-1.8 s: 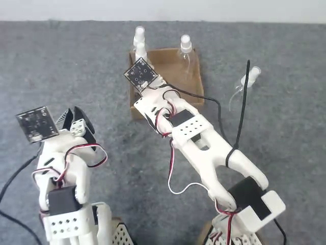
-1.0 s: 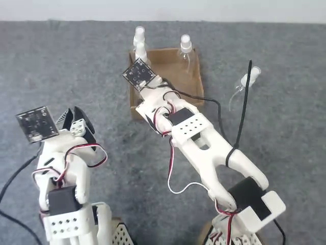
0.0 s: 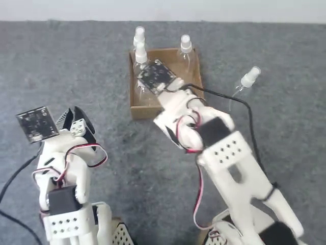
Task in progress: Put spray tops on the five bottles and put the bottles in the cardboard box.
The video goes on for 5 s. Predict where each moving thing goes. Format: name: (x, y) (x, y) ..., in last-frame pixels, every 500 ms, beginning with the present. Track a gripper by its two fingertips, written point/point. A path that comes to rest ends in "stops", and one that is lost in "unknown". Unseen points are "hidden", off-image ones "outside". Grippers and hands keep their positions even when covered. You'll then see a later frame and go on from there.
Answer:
clear spray bottle with white top: (242, 89) (242, 89) hidden hidden hidden hidden hidden hidden (238, 87) (225, 82) (204, 73)
right gripper: (156, 106)/(174, 92) (197, 102)/(218, 93) (224, 98)/(246, 94) (231, 94)/(253, 93) (230, 90)/(253, 90) (231, 89)/(252, 89) (232, 89)/(247, 89) (233, 90)/(247, 89) (229, 89)/(244, 87) (216, 84)/(231, 81) (193, 75)/(209, 70)

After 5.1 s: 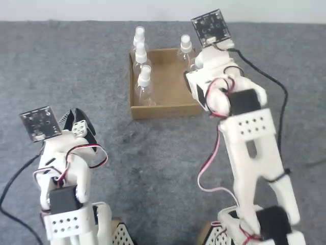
clear spray bottle with white top: (200, 71) (192, 72) hidden hidden hidden hidden hidden hidden (188, 83) stops
right gripper: (189, 73)/(205, 68) (183, 74)/(199, 69) (180, 81)/(196, 77) (179, 82)/(195, 78) (178, 84)/(195, 79) (178, 86)/(194, 81) (179, 88)/(196, 82) (180, 91)/(197, 84) (182, 95)/(200, 88) (188, 110)/(207, 103) (194, 128)/(206, 120)

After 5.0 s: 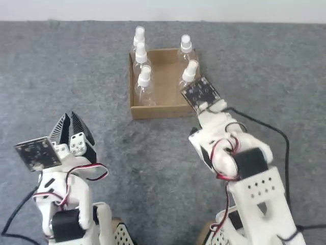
left gripper: (66, 113)/(72, 111) (66, 113)/(72, 111) (71, 112)/(77, 110) (75, 112)/(81, 111) (77, 113)/(83, 111) (84, 114)/(89, 112) (93, 114)/(99, 114) (99, 124)/(105, 124) (103, 132)/(109, 132) (104, 141)/(110, 141) (105, 151)/(111, 151)
right gripper: (194, 128)/(206, 120) (201, 132)/(209, 128) (203, 135)/(209, 132) (203, 136)/(209, 134) (202, 144)/(208, 141) (201, 152)/(207, 150) (204, 162)/(210, 161) (205, 167)/(211, 165) stops

